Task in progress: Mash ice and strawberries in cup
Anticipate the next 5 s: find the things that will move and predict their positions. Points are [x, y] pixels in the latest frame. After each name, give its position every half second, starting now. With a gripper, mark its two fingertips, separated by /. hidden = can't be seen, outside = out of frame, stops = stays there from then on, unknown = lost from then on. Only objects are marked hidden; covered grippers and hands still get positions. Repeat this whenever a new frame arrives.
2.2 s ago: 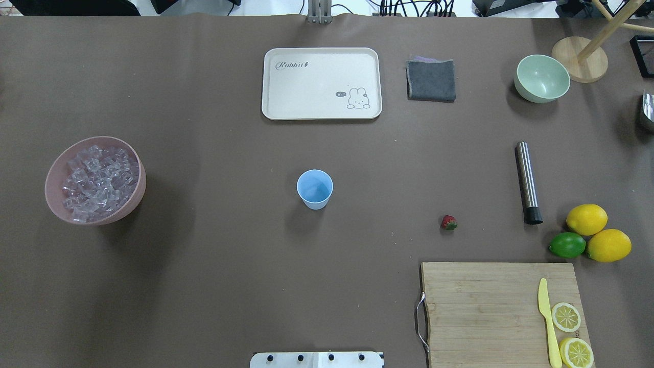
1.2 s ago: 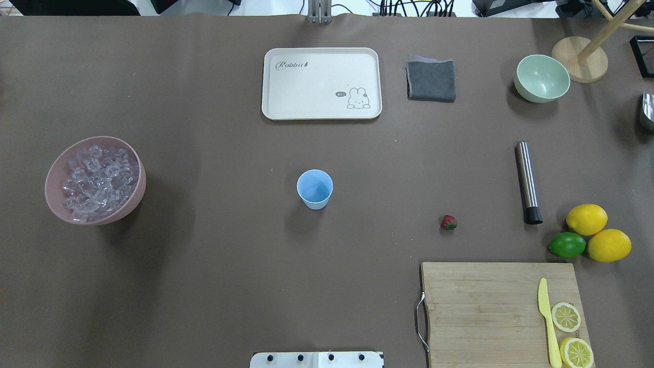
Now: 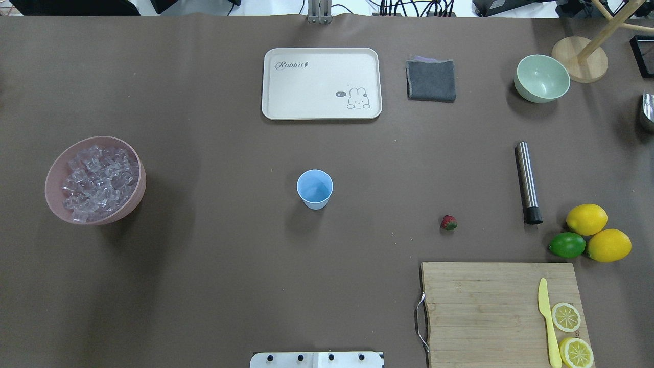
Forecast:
robot's left gripper: outside outside outside outside outside/[9, 164] [26, 181]/[68, 186] [56, 194]/[98, 197] [66, 200]/[102, 206] [66, 200]/[99, 210] [69, 203]/[100, 214] [67, 209]/[96, 219]

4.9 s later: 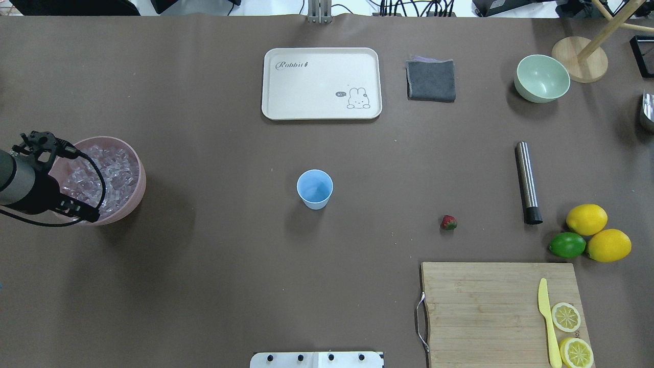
clear ice cube: [75, 189] [75, 189] [73, 189] [72, 189] hidden [116, 164] [235, 159] [295, 160] hidden hidden hidden
robot's left gripper: [67, 208]/[96, 218] [69, 209]/[97, 219] [71, 209]/[99, 218] [72, 212]/[86, 216] [63, 199]/[77, 202] [125, 160]/[140, 160] [234, 160]/[249, 159] [293, 164]/[307, 161] [298, 174]/[323, 169] [284, 173]/[322, 165] [213, 159]/[254, 157]

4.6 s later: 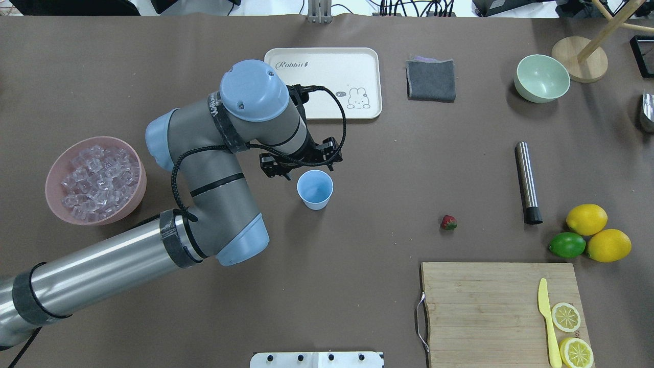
robot's left gripper: [275, 170]/[313, 163] [193, 159]/[234, 157] [97, 176]/[139, 172] [77, 189]/[113, 181] [84, 198]/[117, 189] [91, 206]/[122, 197] [96, 211]/[128, 202] [99, 211]/[131, 202] [113, 209]/[121, 206] [114, 208]/[114, 208] [110, 208]/[125, 203]

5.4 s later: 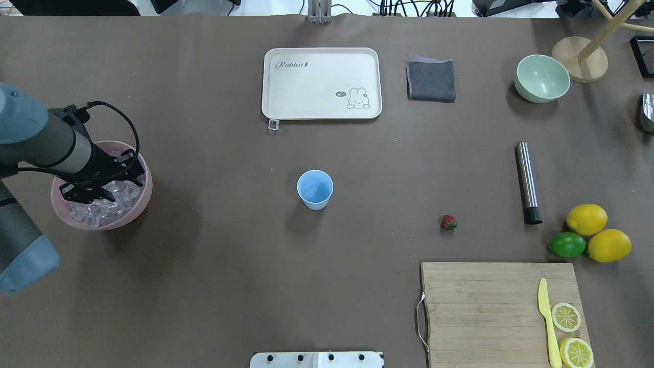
robot's left gripper: [114, 197]/[139, 183] [112, 186]/[133, 170] [114, 178]/[131, 158] [112, 178]/[124, 156] [113, 190]/[126, 166] [117, 200]/[130, 176] [119, 203]/[131, 180] [121, 206]/[132, 184] [119, 208]/[130, 189] [121, 204]/[126, 194] [115, 197]/[120, 187]

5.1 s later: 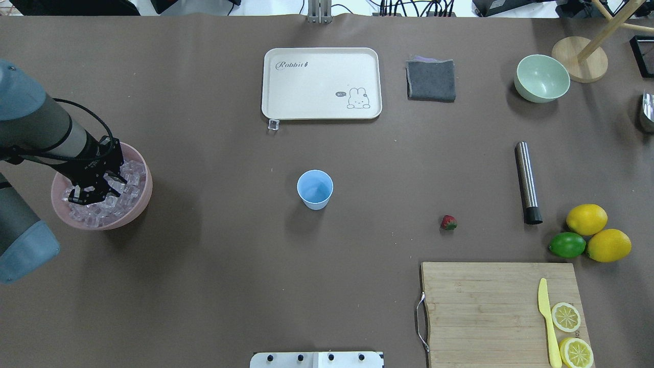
clear ice cube: [115, 186] [188, 163] [261, 176] [296, 183] [308, 185] [316, 190] stops
robot's left gripper: [118, 193]/[123, 183] [185, 170]/[191, 160] [260, 184]/[267, 174] [294, 191]/[302, 182] [304, 192]/[313, 184] [304, 197]/[324, 178] [271, 183]/[306, 159] [185, 174]/[229, 164] [115, 181]/[161, 185] [81, 191]/[125, 192] [91, 195]/[130, 193]

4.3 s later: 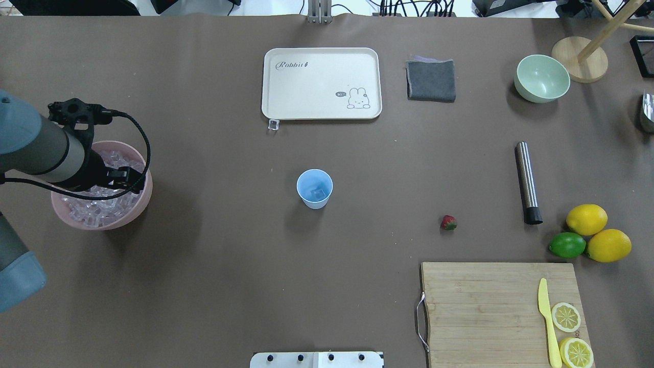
clear ice cube: [107, 204] [107, 204] [107, 204] [107, 204] [107, 204] [108, 204] [110, 203] [149, 180] [211, 165] [267, 174] [310, 182]
robot's left gripper: [88, 188]/[133, 190] [88, 194]/[129, 193] [90, 199]/[130, 195] [92, 202]/[129, 196] [93, 205]/[126, 198] [102, 205]/[122, 200] [103, 205]/[124, 199] [145, 181]/[166, 176] [229, 169]/[249, 161] [288, 174]/[307, 167] [301, 188]/[320, 181]

